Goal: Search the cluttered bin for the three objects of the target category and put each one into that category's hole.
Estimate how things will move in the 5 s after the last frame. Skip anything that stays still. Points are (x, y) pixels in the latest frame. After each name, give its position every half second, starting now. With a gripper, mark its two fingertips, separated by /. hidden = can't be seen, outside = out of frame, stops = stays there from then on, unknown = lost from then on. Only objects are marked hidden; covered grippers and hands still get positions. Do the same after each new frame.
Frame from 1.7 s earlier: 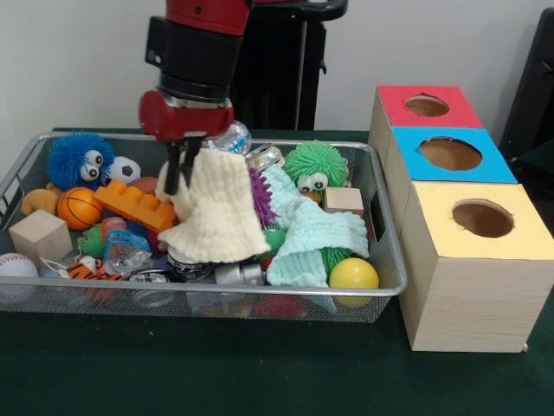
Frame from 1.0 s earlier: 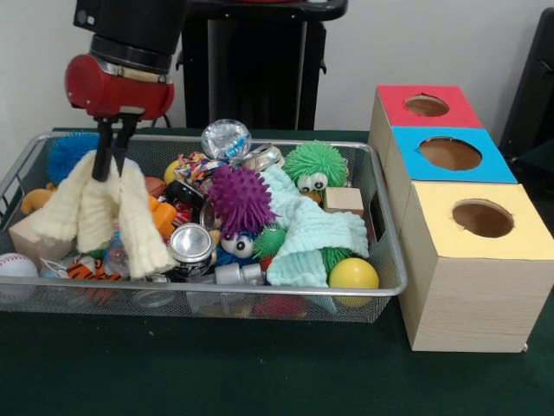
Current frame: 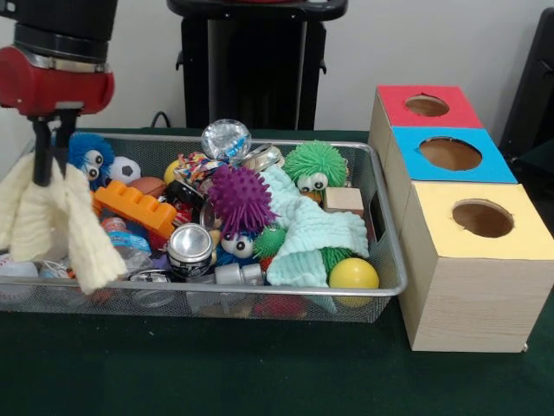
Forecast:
cream cloth: (55, 220) (127, 246) (141, 251) stops
crumpled multicolored paper: (201, 172) (201, 172) (201, 172) (201, 172) (201, 172) (201, 172) (204, 173) (207, 177) (208, 179) (227, 151) (270, 114)
crushed clear plastic bottle: (226, 143) (226, 143) (226, 143) (226, 143) (226, 143) (226, 143) (238, 138) (268, 125) (246, 136) (254, 147) (254, 147)
gripper: (51, 187)/(51, 187) (178, 181)/(148, 190) (267, 150)/(240, 160) (259, 134)/(231, 143) (217, 134)/(189, 142) (206, 138)/(180, 146) (213, 154)/(189, 162) (209, 178)/(186, 185) (191, 187)/(191, 187) (215, 148)/(215, 148) (263, 101)/(263, 101)

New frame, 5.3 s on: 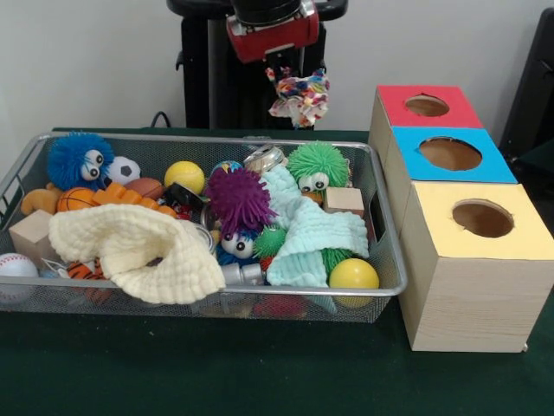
crumpled multicolored paper: (299, 97) (364, 107) (428, 128) (464, 160) (457, 191) (463, 197) (500, 183) (518, 173) (500, 170) (477, 172) (460, 168)
gripper: (288, 96)/(288, 96) (347, 106)/(347, 106) (409, 125)/(409, 125) (442, 159)/(442, 159) (433, 188)/(433, 188) (434, 197)/(434, 197) (491, 184)/(491, 184) (502, 166)/(502, 166) (478, 164)/(478, 164) (457, 167)/(457, 167) (441, 165)/(441, 165)

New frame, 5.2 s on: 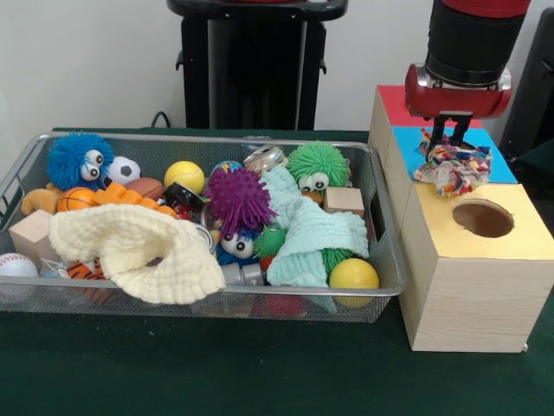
crumpled multicolored paper: (454, 166) (454, 162) (466, 159) (486, 156) (488, 164) (490, 183) (481, 200) (482, 203) (486, 204) (487, 205) (484, 199)
gripper: (437, 163)/(437, 163) (434, 160)/(434, 160) (450, 152)/(450, 152) (468, 150)/(468, 150) (468, 158)/(468, 158) (470, 183)/(470, 183) (460, 198)/(460, 198) (461, 199)/(461, 199) (466, 198)/(466, 198) (483, 198)/(453, 198) (487, 195)/(453, 195)

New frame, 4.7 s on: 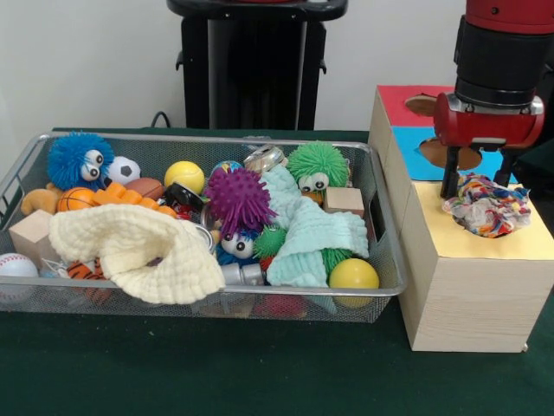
crumpled multicolored paper: (487, 205) (482, 194) (484, 194) (490, 202) stops
gripper: (485, 198)/(451, 198) (488, 188)/(453, 187) (489, 143)/(455, 144) (504, 119)/(468, 119) (498, 113)/(498, 113) (513, 107)/(513, 107) (512, 119)/(512, 119) (510, 143)/(510, 143) (489, 161)/(489, 161) (457, 165)/(457, 165) (457, 165)/(457, 165)

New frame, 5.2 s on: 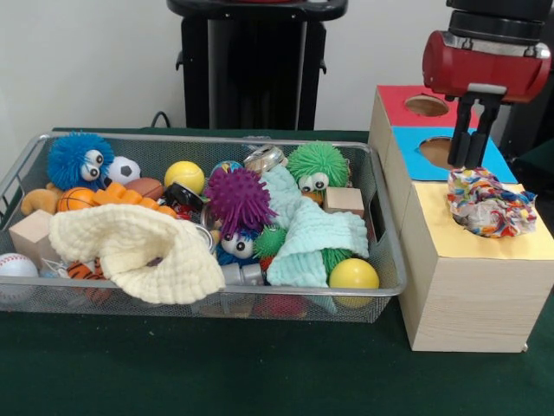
crumpled multicolored paper: (490, 202) (490, 202) (490, 202) (490, 203) (490, 203) (490, 202) (490, 202) (488, 204) (486, 206) (475, 209) (477, 229)
gripper: (459, 165)/(459, 165) (465, 165)/(465, 165) (465, 166)/(465, 166) (461, 171)/(461, 171) (480, 171)/(480, 171) (504, 168)/(504, 168) (503, 171)/(503, 171) (496, 190)/(496, 190) (495, 203)/(495, 203) (468, 226)/(468, 226) (452, 257)/(452, 257)

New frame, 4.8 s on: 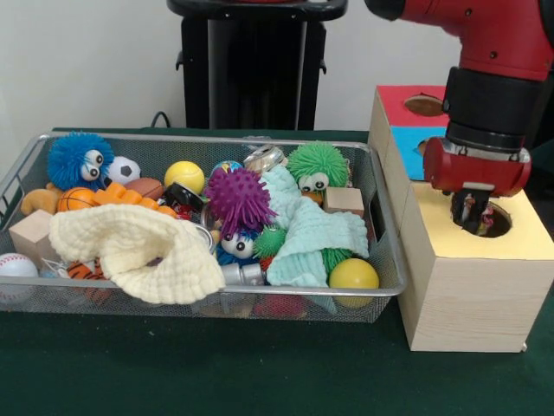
crumpled multicolored paper: (476, 223) (478, 237) hidden hidden hidden hidden hidden hidden hidden hidden hidden
gripper: (455, 246)/(455, 246) (453, 261)/(453, 261) (465, 202)/(465, 202) (477, 101)/(477, 101) (421, 98)/(421, 98) (293, 142)/(292, 142) (273, 171)/(233, 162) (294, 193)/(256, 188) (318, 209)/(282, 207) (330, 229)/(295, 229) (326, 254)/(294, 255)

